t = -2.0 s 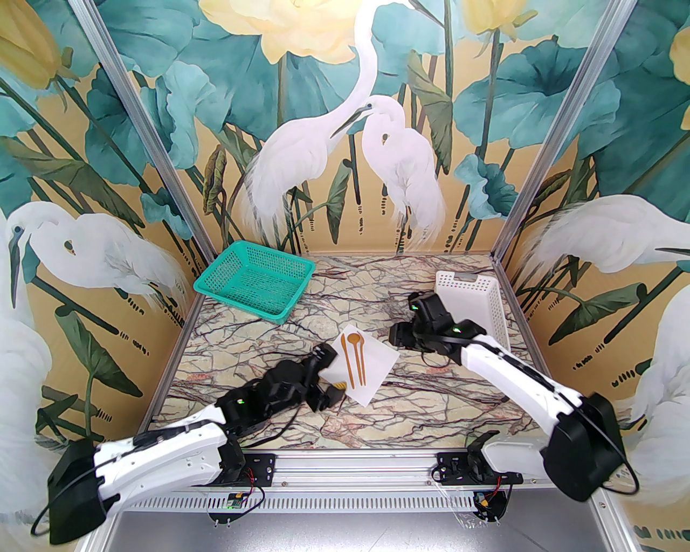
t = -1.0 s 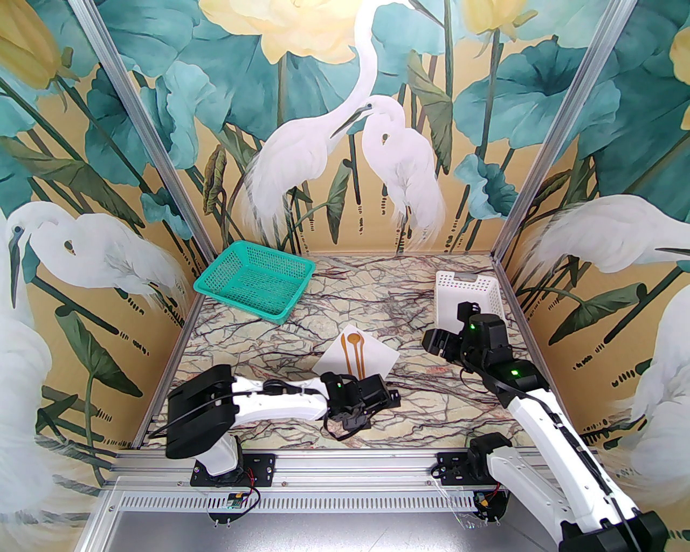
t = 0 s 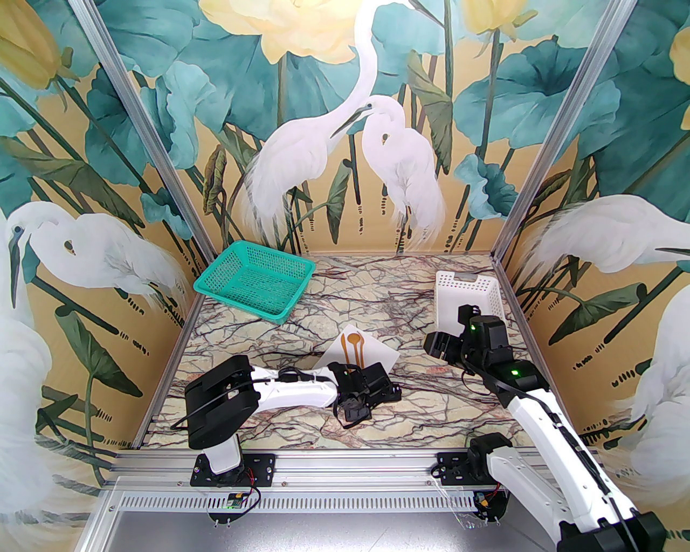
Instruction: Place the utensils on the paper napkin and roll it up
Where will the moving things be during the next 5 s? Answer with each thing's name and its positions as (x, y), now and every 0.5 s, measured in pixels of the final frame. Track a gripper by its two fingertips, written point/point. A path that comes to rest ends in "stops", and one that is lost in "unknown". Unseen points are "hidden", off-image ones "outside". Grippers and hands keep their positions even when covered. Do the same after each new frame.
left gripper: (368, 416)/(359, 411) (369, 413)/(359, 409) (368, 405)/(359, 402) (369, 404)/(360, 403) (371, 403)/(360, 403) (374, 402)/(362, 403) (376, 400)/(363, 402) (376, 400)/(363, 401) stops

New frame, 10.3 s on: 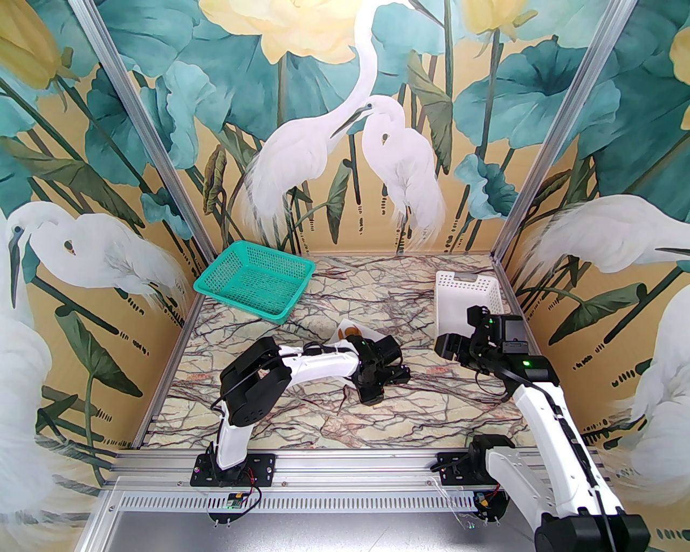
left gripper: (378, 400)/(367, 401) (378, 396)/(365, 398) (378, 394)/(364, 396) (378, 393)/(364, 395) (375, 389)/(360, 392) (369, 380)/(354, 384) (365, 370)/(350, 374) (365, 362)/(351, 366) stops
right gripper: (437, 342)/(438, 353) (437, 342)/(438, 353) (437, 342)/(438, 353) (436, 342)/(437, 353) (430, 343)/(431, 354) (418, 348)/(419, 358) (406, 357)/(407, 367) (396, 363)/(397, 373) (386, 363)/(387, 372) (381, 360)/(382, 369) (378, 357)/(380, 367)

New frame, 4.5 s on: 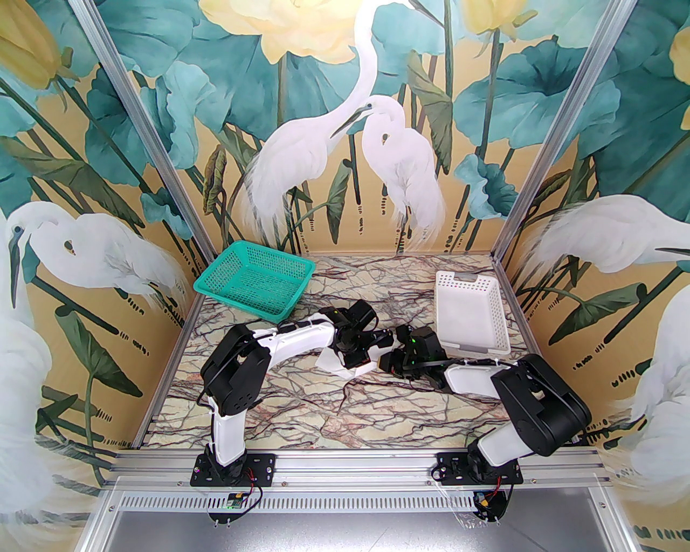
left gripper: (365, 360)/(351, 364) (365, 360)/(351, 364) (363, 363)/(356, 365) (363, 372)/(353, 373) (364, 376)/(352, 377) (364, 372)/(353, 375) (363, 370)/(351, 373) (361, 365)/(349, 372) (359, 360)/(347, 368) stops

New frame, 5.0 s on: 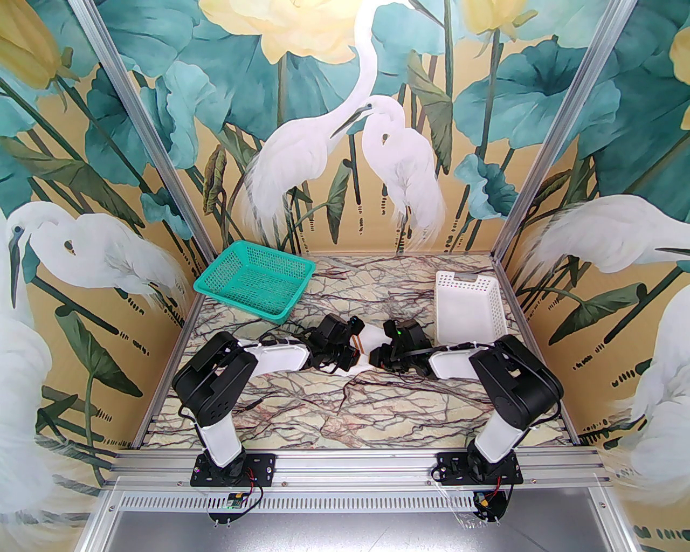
left gripper: (358, 360)/(347, 368) (355, 361)/(347, 371) (353, 361)/(347, 375) (356, 360)/(350, 374) (355, 364)/(351, 374) (348, 367)/(345, 377) (339, 370)/(335, 381) (348, 367)/(345, 377) (355, 365)/(351, 375) stops

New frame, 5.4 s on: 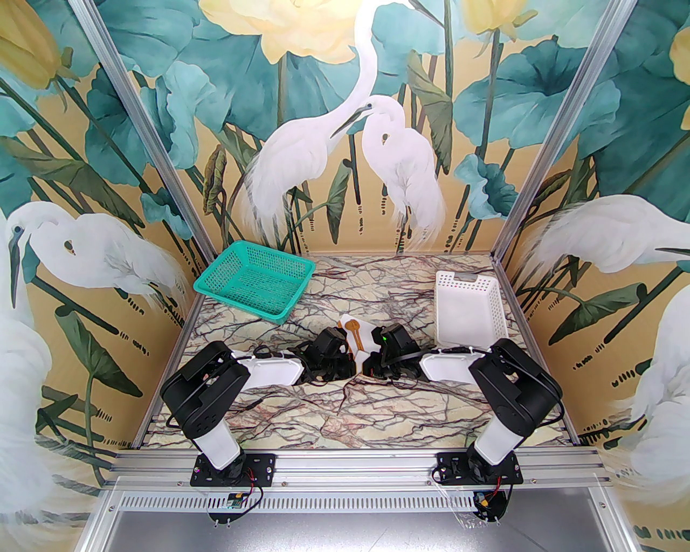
right gripper: (362, 365)/(364, 374) (361, 360)/(362, 370) (360, 363)/(361, 372) (360, 363)/(361, 372) (368, 359)/(370, 369) (369, 359)/(370, 368) (370, 361)/(371, 367) (378, 357)/(379, 362) (382, 348)/(383, 352) (384, 337)/(385, 341) (385, 331)/(386, 335)

